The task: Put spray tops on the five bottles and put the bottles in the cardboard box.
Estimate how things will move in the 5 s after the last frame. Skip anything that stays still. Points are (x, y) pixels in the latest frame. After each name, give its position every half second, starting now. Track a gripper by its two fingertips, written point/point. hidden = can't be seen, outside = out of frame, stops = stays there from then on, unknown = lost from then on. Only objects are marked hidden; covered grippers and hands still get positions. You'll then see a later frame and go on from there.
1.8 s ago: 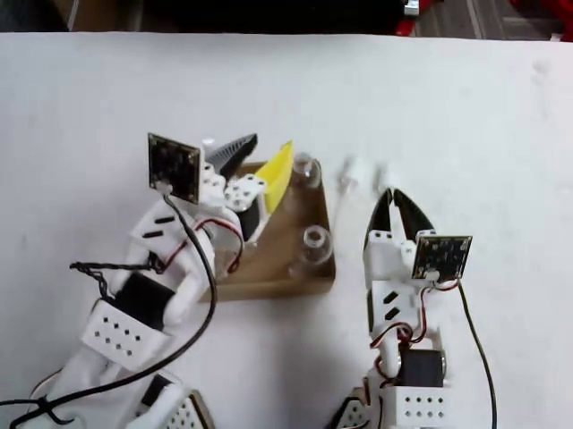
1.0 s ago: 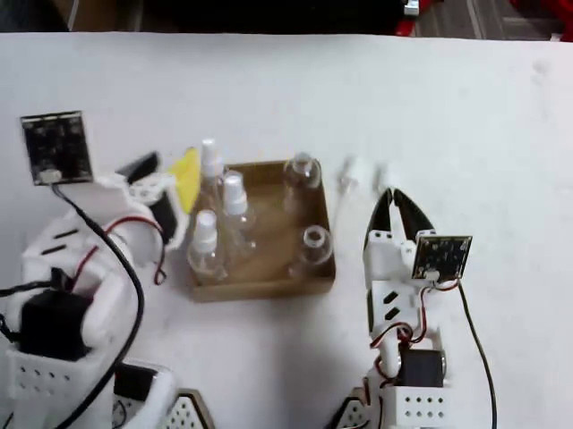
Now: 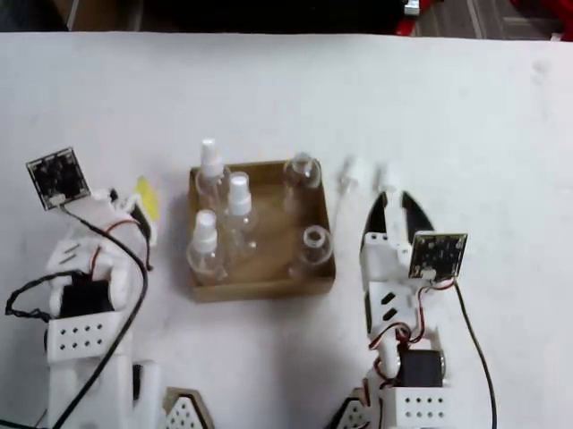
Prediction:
white spray top with dip tube: (352, 178) (352, 178) (352, 178) (352, 178) (352, 178) (352, 178) (352, 178) (352, 178) (352, 178) (354, 174) (367, 153)
left gripper: (112, 189)/(141, 176) (113, 189)/(142, 177) (126, 179)/(156, 168) (135, 165)/(168, 159) (144, 152)/(179, 150) (142, 153)/(175, 151) (137, 157)/(167, 155) (133, 161)/(161, 158) stops
right gripper: (384, 190)/(405, 190) (381, 190)/(416, 189) (355, 193)/(389, 188) (358, 192)/(392, 184) (361, 191)/(395, 180) (361, 181)/(395, 172) (360, 167)/(394, 162) (358, 157)/(392, 154) (351, 159)/(382, 157) (347, 157)/(375, 155) (361, 139)/(384, 138)

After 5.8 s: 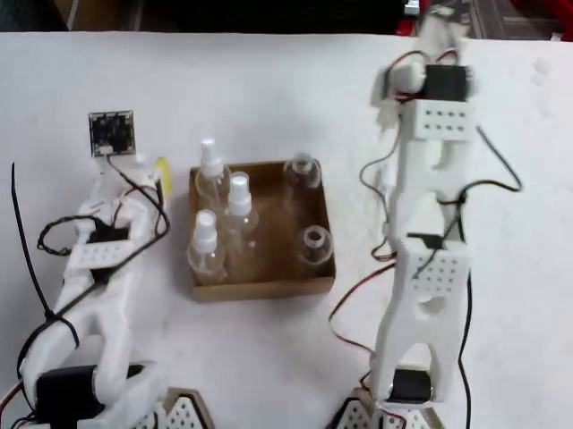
white spray top with dip tube: (387, 120) (415, 82) (417, 100) (387, 74) (357, 48) (329, 27) (318, 34) (308, 39) (306, 45) (305, 50) (305, 67)
right gripper: (382, 109)/(399, 109) (408, 66)/(429, 68) (406, 77)/(437, 80) (376, 53)/(404, 54) (345, 28)/(372, 27) (317, 10)/(342, 6) (305, 20)/(329, 17) (295, 25)/(318, 23) (293, 32)/(316, 29) (293, 37)/(316, 34) (292, 54)/(314, 51)

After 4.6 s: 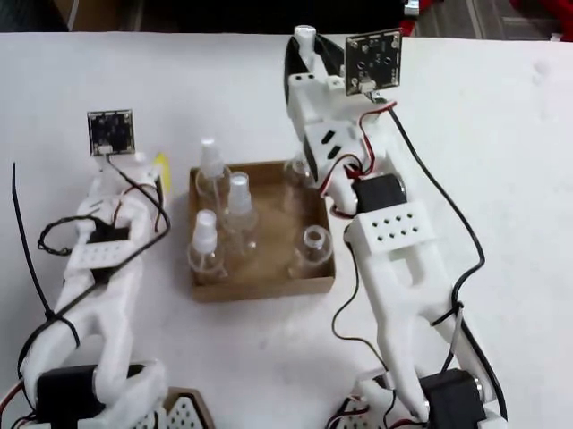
white spray top with dip tube: (305, 51) (304, 72) (304, 81) (305, 99) (305, 116) (306, 135) (307, 156) (305, 164) stops
right gripper: (293, 38)/(316, 35) (292, 58)/(313, 55) (293, 67)/(313, 64) (293, 85)/(313, 82) (293, 103)/(313, 99) (293, 118)/(314, 112) (298, 119)/(321, 112) (299, 124)/(322, 115) (310, 123)/(334, 117) (409, 92)/(436, 95) (391, 132)/(418, 134)

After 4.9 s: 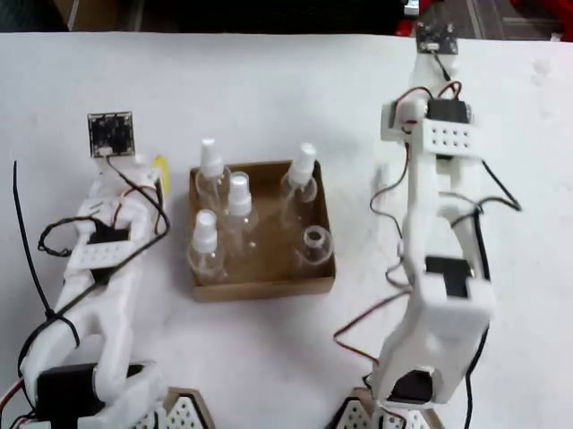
white spray top with dip tube: (387, 183) (387, 183) (387, 183) (387, 183) (393, 163) (417, 110) (423, 109) (421, 118) (418, 125) (389, 138) (336, 158)
right gripper: (394, 127)/(421, 129) (381, 152)/(407, 155) (376, 158)/(402, 161) (376, 167)/(397, 169) (385, 150)/(402, 152) (410, 93)/(430, 95) (411, 85)/(439, 87) (415, 94)/(445, 94) (421, 103)/(452, 100) (389, 119)/(418, 110) (323, 140)/(349, 127)

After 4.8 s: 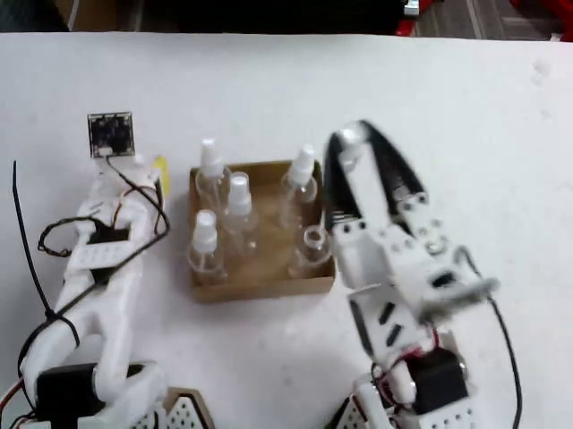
white spray top with dip tube: (347, 153) (320, 166) (313, 178) (312, 195) (316, 207) (321, 219) (326, 230) (325, 233) (323, 235) stops
right gripper: (336, 133)/(363, 121) (304, 151)/(328, 138) (296, 162)/(319, 149) (296, 179)/(317, 167) (300, 190)/(326, 175) (304, 199)/(337, 180) (309, 207)/(349, 185) (304, 204)/(346, 180) (360, 192)/(385, 180) (387, 205)/(394, 205) (358, 219)/(366, 218)

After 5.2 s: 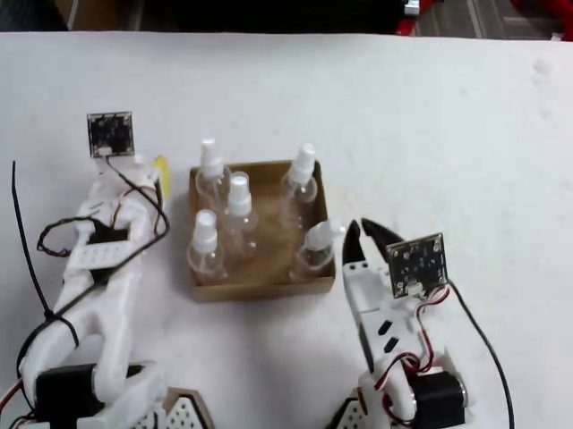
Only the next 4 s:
left gripper: (133, 159)/(159, 156) (133, 159)/(159, 156) (133, 159)/(159, 156) (124, 160)/(151, 156) (92, 149)/(122, 141) (69, 149)/(109, 140) (89, 179)/(129, 171) (127, 221)/(159, 217) (152, 272)/(180, 274)
right gripper: (355, 219)/(363, 218) (355, 210)/(363, 209) (381, 219)/(389, 219) (384, 224)/(392, 225) (383, 223)/(391, 224) (382, 222)/(390, 223) (381, 222)/(389, 223) (371, 226)/(379, 226) (338, 230)/(346, 228)

